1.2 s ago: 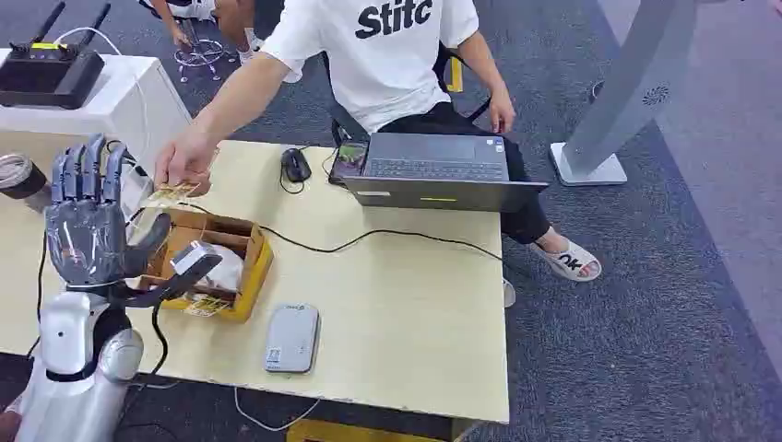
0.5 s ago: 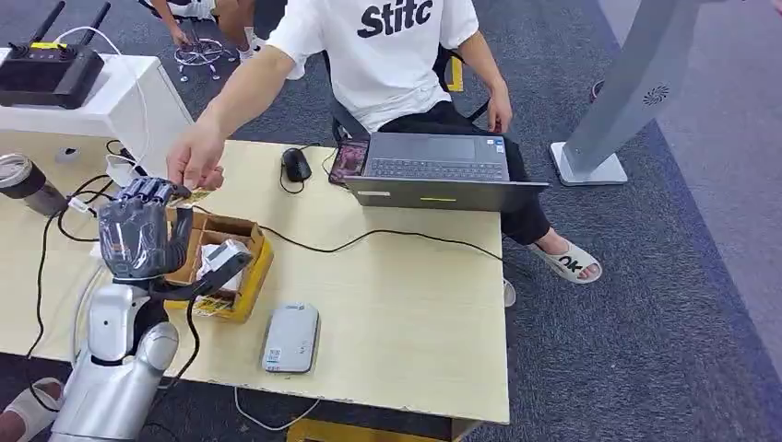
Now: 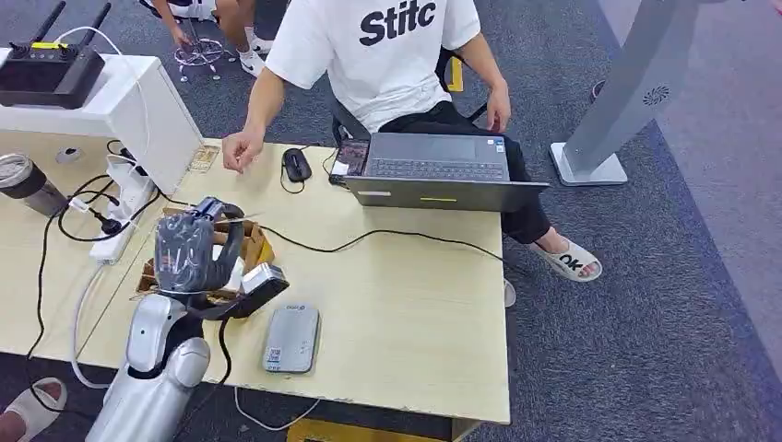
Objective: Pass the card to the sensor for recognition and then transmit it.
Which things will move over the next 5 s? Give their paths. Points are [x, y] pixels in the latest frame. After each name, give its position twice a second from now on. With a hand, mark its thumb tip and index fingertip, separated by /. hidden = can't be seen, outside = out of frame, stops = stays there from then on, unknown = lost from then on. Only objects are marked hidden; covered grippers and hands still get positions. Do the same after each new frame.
yellow printed card: [235, 220] hidden hidden hidden hidden [182, 241] [90, 170] [101, 157] [171, 158] [238, 168] [238, 168]
five-fingered robot hand: [237, 222]/[237, 211] [305, 281]/[309, 270] [298, 313]/[302, 303] [294, 327]/[298, 316] [269, 310]/[270, 298] [184, 248]/[183, 233] [90, 182]/[87, 164] [97, 173]/[92, 153] [151, 204]/[134, 163] [200, 293]/[174, 220] [197, 355]/[185, 280]
human hand on the left: [241, 166]/[230, 167] [231, 171]/[222, 168] [231, 171]/[223, 168] [231, 171]/[223, 168] [231, 171]/[222, 168] [193, 168]/[188, 170] [115, 158]/[118, 172] [97, 145]/[104, 165] [161, 145]/[168, 160] [239, 154]/[240, 160] [260, 151]/[253, 153]

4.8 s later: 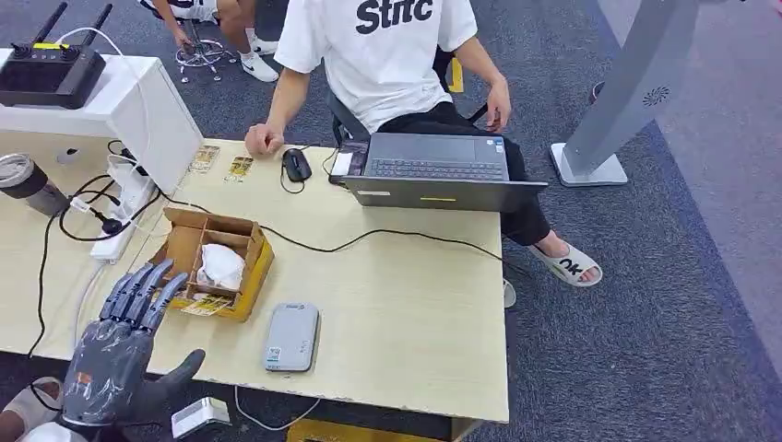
yellow printed card: [205, 305] [205, 305] [205, 305] [205, 305] [204, 306] [200, 309] [195, 312] [186, 315] [185, 313] [164, 288] [111, 234]
yellow cardboard box with dividers: [207, 265] [207, 265] [207, 265] [207, 265] [208, 265] [205, 267] [201, 269] [193, 273] [191, 274] [195, 270] [208, 262]
five-fingered robot hand: [200, 354]/[183, 276] [193, 358]/[188, 286] [180, 358]/[183, 288] [153, 351]/[154, 283] [153, 346]/[155, 280] [161, 341]/[162, 277] [168, 336]/[169, 273] [183, 332]/[183, 277] [191, 324]/[200, 292] [171, 300]/[184, 289] [121, 257]/[125, 242]
human hand on the left: [260, 150]/[253, 153] [259, 152]/[252, 154] [257, 152]/[249, 154] [245, 163]/[234, 168] [236, 213]/[215, 223] [232, 217]/[211, 226] [228, 220]/[206, 229] [221, 225]/[199, 234] [220, 226]/[198, 234] [223, 220]/[200, 231] [230, 205]/[207, 222]

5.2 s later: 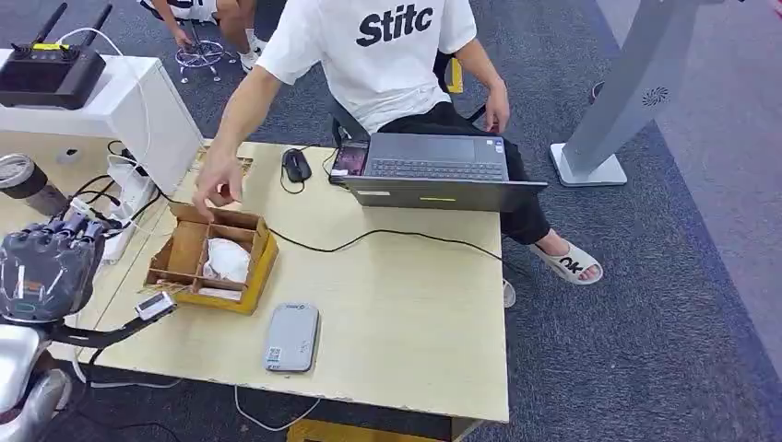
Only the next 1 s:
yellow printed card: [89, 212] [98, 187] [104, 172]
five-fingered robot hand: [100, 239]/[101, 223] [106, 207]/[105, 192] [109, 188]/[108, 173]
human hand on the left: [233, 199]/[209, 219] [155, 175]/[150, 193] [109, 161]/[115, 177]

